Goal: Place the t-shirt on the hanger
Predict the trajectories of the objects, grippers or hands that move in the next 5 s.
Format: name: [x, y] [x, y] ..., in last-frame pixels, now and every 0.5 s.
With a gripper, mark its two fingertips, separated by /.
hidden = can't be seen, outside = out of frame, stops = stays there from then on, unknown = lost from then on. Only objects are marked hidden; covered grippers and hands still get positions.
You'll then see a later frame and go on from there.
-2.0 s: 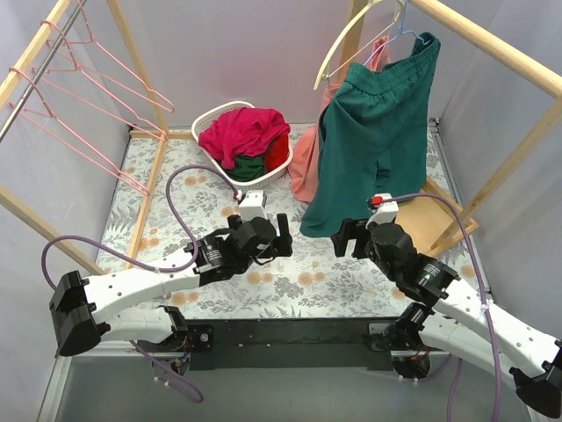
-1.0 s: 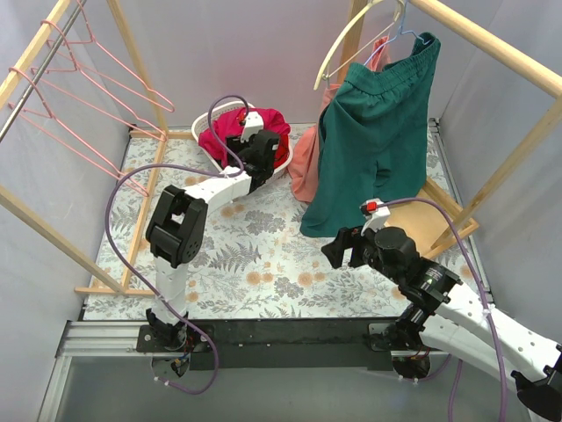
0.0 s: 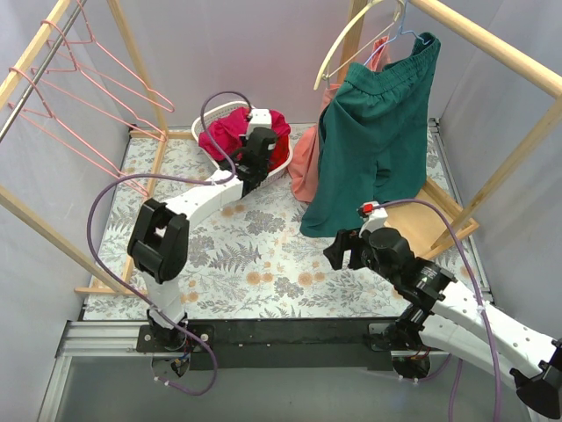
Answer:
magenta t-shirt: [243, 134] [244, 145] [249, 167] [249, 170] [249, 168] [269, 185] [282, 211] [281, 239] [280, 253] stops
robot's left gripper: [254, 152]/[255, 152] [275, 147]/[277, 147] [242, 197]/[244, 197] [240, 208]/[242, 209] [228, 194]/[230, 194] [204, 106]/[207, 107] [247, 168]/[249, 169] [239, 188]/[266, 191] [130, 164]/[157, 151] [110, 187]/[140, 168] [113, 186]/[145, 168]
robot's right gripper: [325, 250]/[348, 244] [323, 232]/[347, 225] [287, 221]/[308, 214] [260, 220]/[281, 215] [280, 191]/[280, 191] [332, 88]/[332, 88] [321, 147]/[321, 147] [314, 240]/[330, 236] [308, 237]/[326, 232] stops

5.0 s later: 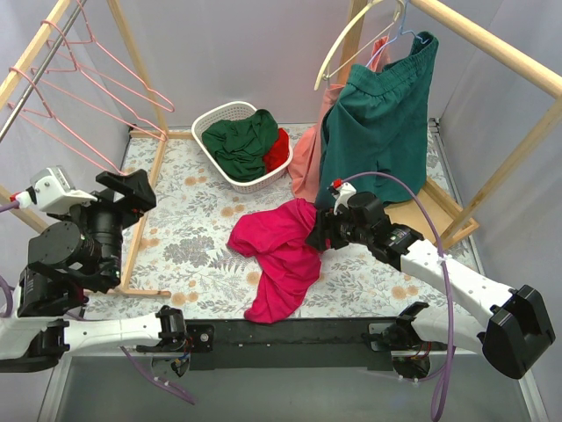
pink wire hanger: [75, 141] [75, 141] [74, 142] [70, 149] [68, 152] [75, 137] [78, 140] [79, 131] [70, 120] [71, 152] [74, 184]
robot's left gripper: [113, 186]/[144, 169] [134, 172]/[173, 153] [102, 162]/[140, 133] [82, 152]/[115, 124] [65, 145]/[94, 116] [60, 140]/[93, 110] [81, 148]/[97, 132] [94, 138]/[96, 136] [93, 122]/[95, 120] [91, 155]/[93, 154] [85, 190]/[86, 189]

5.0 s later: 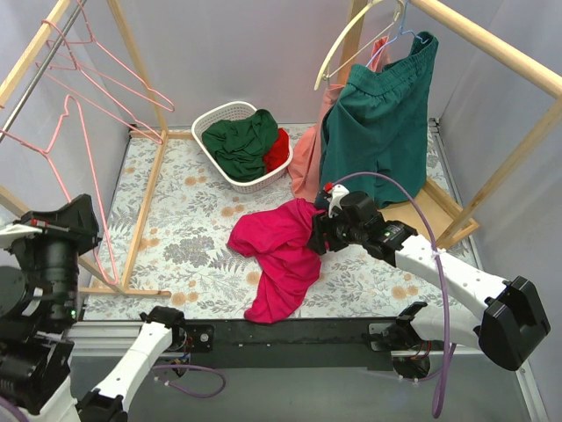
magenta t-shirt: [280, 253] [280, 253] [283, 252] [284, 252] [284, 252] [285, 251] [301, 241] [311, 250] [308, 261] stops
pink wire hanger: [74, 186] [142, 145] [245, 218] [250, 238] [262, 240] [271, 235] [283, 232] [291, 235] [296, 239] [306, 240] [317, 238]
robot's left gripper: [85, 193]/[87, 192] [142, 171]/[144, 171] [243, 230]/[244, 230] [243, 250]/[244, 251] [252, 252]/[253, 253] [261, 243]/[262, 244] [271, 241]/[271, 243] [279, 243]/[280, 245] [286, 248]/[286, 249] [296, 248]/[297, 249] [310, 247]/[310, 248]
robot's right gripper: [307, 245]/[323, 238] [311, 238]/[327, 231] [323, 256]/[339, 249] [318, 247]/[332, 243] [323, 226]/[323, 226] [322, 211]/[322, 211] [318, 170]/[318, 170] [318, 189]/[318, 189] [332, 211]/[332, 211] [335, 225]/[337, 224] [333, 224]/[347, 218]

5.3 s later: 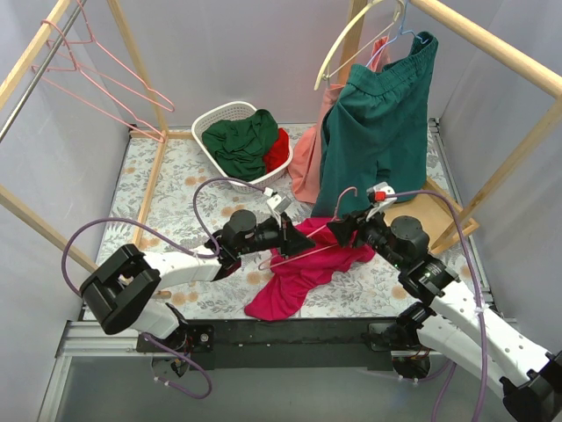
magenta t-shirt: [306, 264] [306, 265] [306, 265] [306, 265] [306, 265] [307, 263] [309, 258] [310, 254] [312, 253] stops
pink wire hanger: [323, 236] [327, 242] [332, 245] [334, 248] [335, 248] [332, 232] [339, 218] [345, 206] [345, 199] [344, 199] [341, 201]
robot's left gripper: [315, 244]/[315, 244] [318, 253]/[319, 254] [323, 253]/[323, 253] [302, 228]/[315, 232] [295, 250]/[307, 254] [295, 242]/[297, 243] [281, 238]/[282, 239] [284, 254]/[286, 254] [294, 272]/[295, 273] [296, 271]/[297, 272] [321, 243]/[322, 244]
robot's right gripper: [328, 221]/[342, 215] [326, 216]/[338, 211] [335, 220]/[337, 219] [338, 223]/[339, 223] [338, 224]/[339, 224] [334, 209]/[334, 208] [349, 175]/[350, 175] [361, 166]/[362, 166] [359, 163]/[359, 163] [361, 162]/[362, 162] [356, 160]/[356, 160]

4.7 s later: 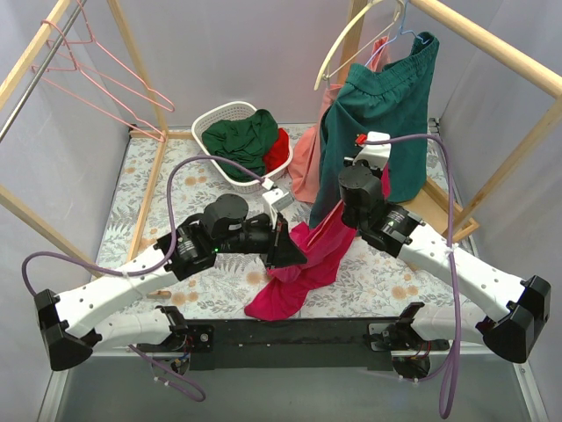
magenta t-shirt: [313, 252] [312, 248] [311, 252] [308, 252] [306, 259] [307, 256] [307, 255] [302, 256] [299, 257] [297, 248] [293, 204]
pink wire hanger: [344, 200] [338, 201] [339, 199] [341, 195] [329, 208] [326, 208] [326, 208] [319, 209] [310, 213] [308, 203] [289, 145]
robot's left gripper: [306, 259]/[307, 260] [328, 228]/[330, 229] [307, 208]/[326, 224] [279, 211]/[296, 230] [287, 237]/[301, 249] [293, 236]/[304, 245] [298, 218]/[315, 233] [307, 228]/[311, 231] [292, 236]/[294, 237] [281, 235]/[282, 237] [258, 195]/[259, 196]
robot's right gripper: [362, 163]/[362, 163] [347, 164]/[347, 164] [338, 164]/[339, 164] [344, 145]/[344, 145] [325, 170]/[325, 170] [324, 166]/[325, 166] [327, 165]/[327, 165] [325, 166]/[326, 166] [320, 202]/[343, 193] [345, 223]/[371, 216] [320, 243]/[345, 234]

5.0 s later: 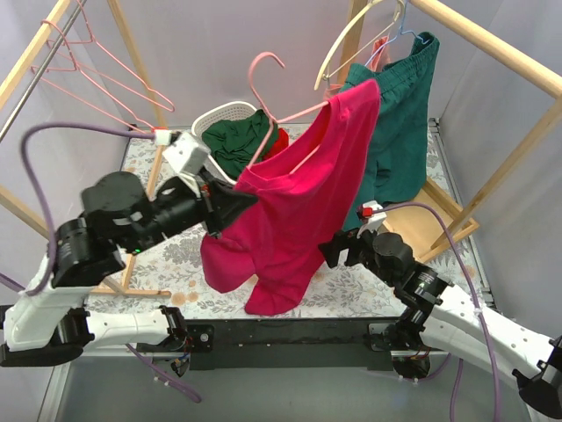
magenta t-shirt: [293, 204] [283, 210] [257, 237] [226, 266] [204, 258] [201, 241] [176, 210] [165, 201] [145, 189] [119, 173] [117, 170]
pink wire hanger: [289, 145] [279, 153] [252, 179] [201, 205] [156, 199] [142, 171] [101, 140] [93, 124] [83, 116] [74, 112] [76, 105]
robot's left gripper: [258, 195]/[259, 196] [254, 193]/[255, 195] [236, 226]/[238, 227] [197, 245]/[199, 245] [163, 239]/[165, 238] [161, 207]/[163, 206] [129, 182]/[131, 180] [115, 173]/[118, 171] [102, 169]/[104, 168] [95, 164]/[97, 163] [96, 157]/[98, 156]
robot's right gripper: [320, 243]/[344, 234] [291, 247]/[305, 235] [273, 300]/[279, 289] [253, 292]/[254, 292] [223, 277]/[223, 277] [219, 251]/[219, 251] [211, 241]/[211, 241] [200, 244]/[200, 244] [202, 244]/[202, 244] [210, 264]/[221, 250] [214, 252]/[226, 237]

